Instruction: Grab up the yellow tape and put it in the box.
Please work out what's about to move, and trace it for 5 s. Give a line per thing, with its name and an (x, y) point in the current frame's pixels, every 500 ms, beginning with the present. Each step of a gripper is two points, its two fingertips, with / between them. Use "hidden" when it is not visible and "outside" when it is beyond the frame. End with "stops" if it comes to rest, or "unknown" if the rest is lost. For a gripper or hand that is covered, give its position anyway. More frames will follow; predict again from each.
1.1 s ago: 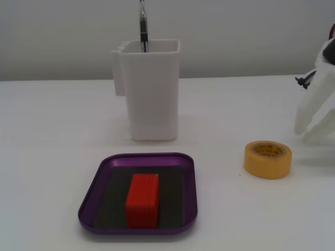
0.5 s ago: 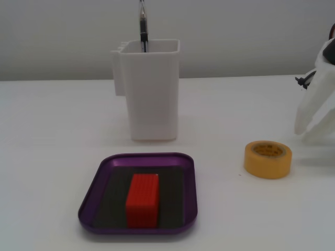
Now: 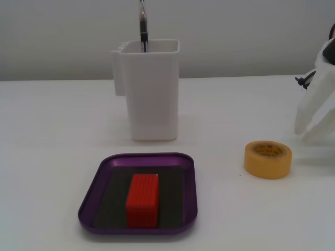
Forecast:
yellow tape roll: (268, 159) (268, 159) (268, 159) (268, 159) (268, 159) (268, 159) (278, 159) (276, 143) (223, 85) (197, 107) (172, 129)
white robot gripper: (298, 133)/(304, 141) (298, 133)/(304, 140) (289, 132)/(305, 139) (278, 131)/(307, 138) (267, 129)/(309, 136) (274, 151)/(322, 154) (285, 159)/(319, 161) (282, 146)/(300, 152) (230, 88)/(243, 111) (205, 110)/(219, 129) (180, 132)/(194, 147)

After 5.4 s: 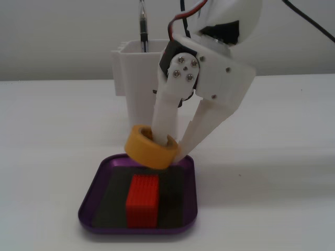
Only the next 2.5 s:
yellow tape roll: (152, 147) (149, 154) (147, 162) (144, 169) (148, 168) (153, 168)
white robot gripper: (159, 150)/(175, 161) (152, 151)/(175, 162) (146, 153)/(175, 163) (139, 154)/(175, 164) (194, 118)/(226, 136) (249, 82)/(276, 109)

